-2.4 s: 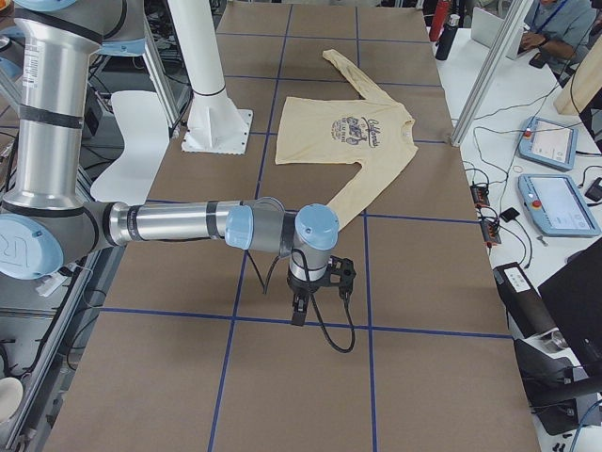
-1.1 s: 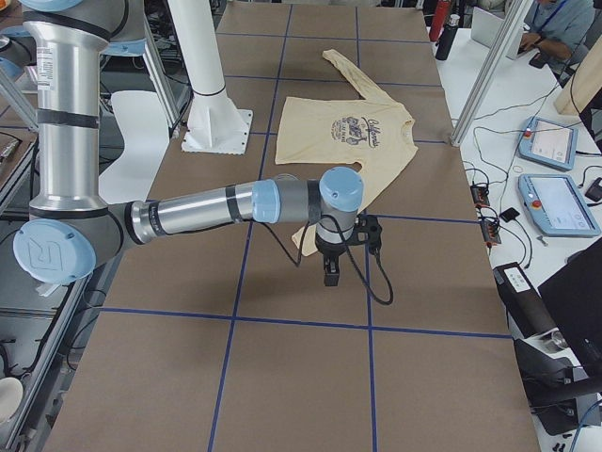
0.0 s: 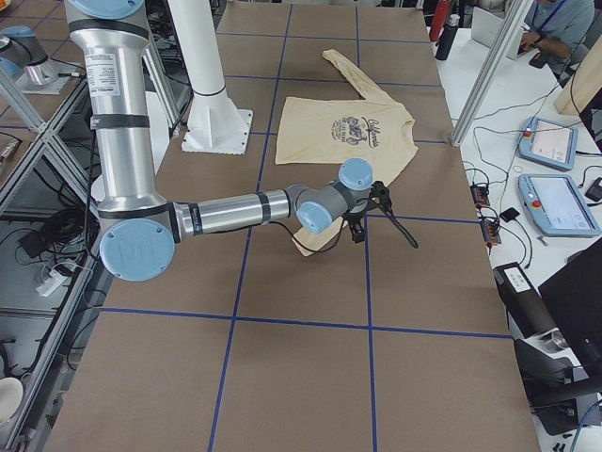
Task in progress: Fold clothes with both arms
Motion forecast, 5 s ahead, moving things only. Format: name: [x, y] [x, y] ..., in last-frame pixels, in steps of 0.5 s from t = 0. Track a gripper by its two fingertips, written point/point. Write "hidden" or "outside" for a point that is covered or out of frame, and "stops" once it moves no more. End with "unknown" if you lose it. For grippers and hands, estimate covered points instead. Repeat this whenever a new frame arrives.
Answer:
robot's right gripper: [345, 214]/[354, 238] [334, 217]/[338, 242] [316, 229]/[319, 253] [308, 235]/[311, 258] [306, 237]/[309, 257] [304, 240]/[306, 258] [304, 243]/[305, 258] [305, 248]/[305, 249] [310, 237]/[310, 237] [333, 200]/[333, 200] [363, 167]/[363, 167]

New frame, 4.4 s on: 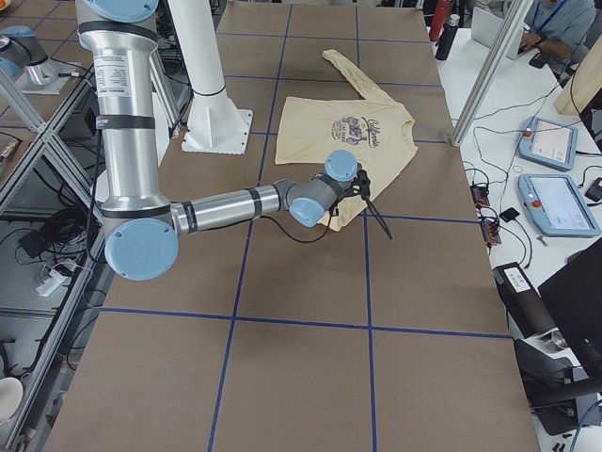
robot's right gripper: [328, 205]/[328, 205] [360, 170]/[360, 171] [380, 147]/[380, 148] [388, 129]/[388, 129] [390, 116]/[391, 116] [393, 105]/[393, 105] [400, 94]/[400, 95] [394, 90]/[394, 90] [390, 85]/[390, 85] [389, 89]/[389, 89] [384, 91]/[384, 91]

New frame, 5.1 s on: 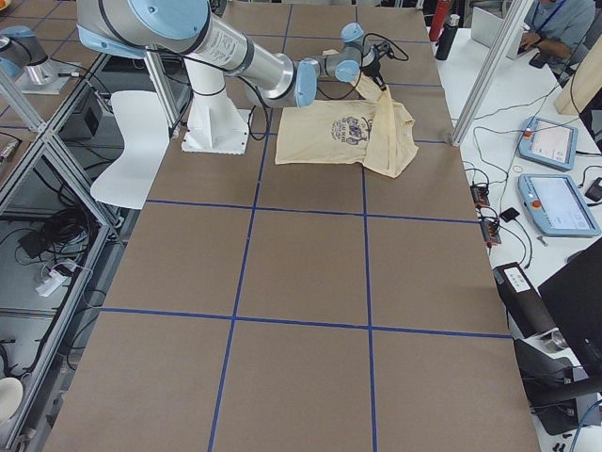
robot's left gripper: outside/[353, 5] outside/[353, 4] outside/[354, 4] outside/[356, 2] outside/[353, 4] [345, 17]/[345, 19] [342, 33]/[344, 36] [340, 43]/[342, 47] [337, 46]/[339, 51] [335, 50]/[337, 55] [333, 50]/[334, 55]
robot's right gripper: [384, 89]/[384, 90] [385, 80]/[386, 81] [384, 71]/[390, 82] [383, 62]/[389, 77] [374, 71]/[377, 88] [361, 87]/[363, 105] [352, 100]/[352, 119] [349, 106]/[348, 125] stops

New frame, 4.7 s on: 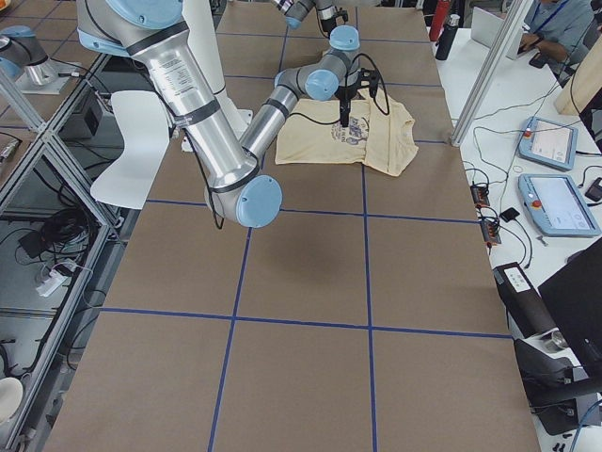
robot's left gripper: [334, 50]/[336, 56] [332, 49]/[334, 55] [332, 50]/[333, 55] [331, 52]/[332, 57] [332, 55]/[332, 57] [332, 55]/[332, 56] [331, 55]/[331, 55] [343, 53]/[343, 53] [355, 43]/[355, 44] [355, 52]/[355, 52] [351, 70]/[351, 70]
robot's right gripper: [346, 106]/[345, 126] [345, 106]/[343, 126] [345, 106]/[343, 126] [345, 106]/[343, 126] [345, 106]/[343, 126] [345, 106]/[343, 126] [345, 107]/[343, 127] [344, 112]/[341, 133] [344, 118]/[341, 138] [341, 129]/[336, 151] [341, 140]/[335, 162]

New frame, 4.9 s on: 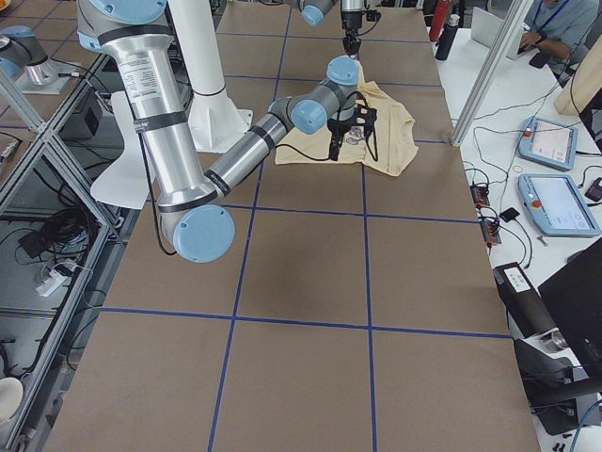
robot's left gripper: [351, 66]/[351, 66] [355, 80]/[355, 80] [355, 82]/[356, 82] [352, 68]/[353, 68] [351, 61]/[351, 61] [351, 58]/[351, 58] [356, 62]/[357, 62] [361, 68]/[361, 68] [367, 82]/[367, 82] [361, 99]/[362, 99] [360, 111]/[360, 111]

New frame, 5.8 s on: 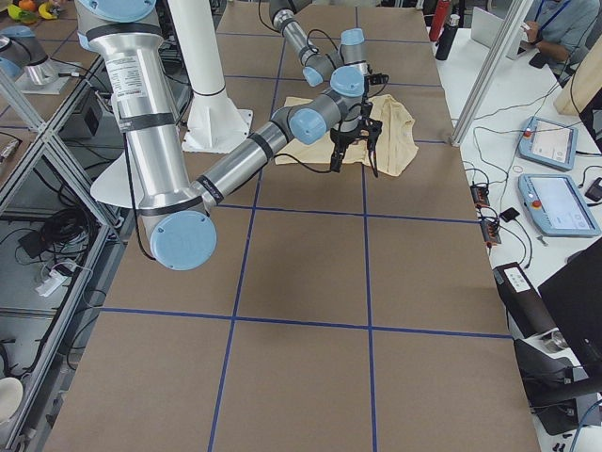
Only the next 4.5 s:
robot's left gripper: [364, 129]/[364, 129] [358, 136]/[359, 136] [358, 139]/[358, 139] [354, 142]/[360, 142] [349, 136]/[358, 135] [334, 110]/[343, 109] [321, 89]/[328, 88] [316, 82]/[321, 80] stops
robot's right gripper: [344, 148]/[337, 170] [344, 148]/[337, 170] [344, 148]/[337, 170] [344, 149]/[337, 171] [344, 147]/[337, 169] [338, 139]/[332, 161] [321, 128]/[316, 150] [301, 130]/[296, 151] [285, 142]/[282, 162] [279, 144]/[275, 163]

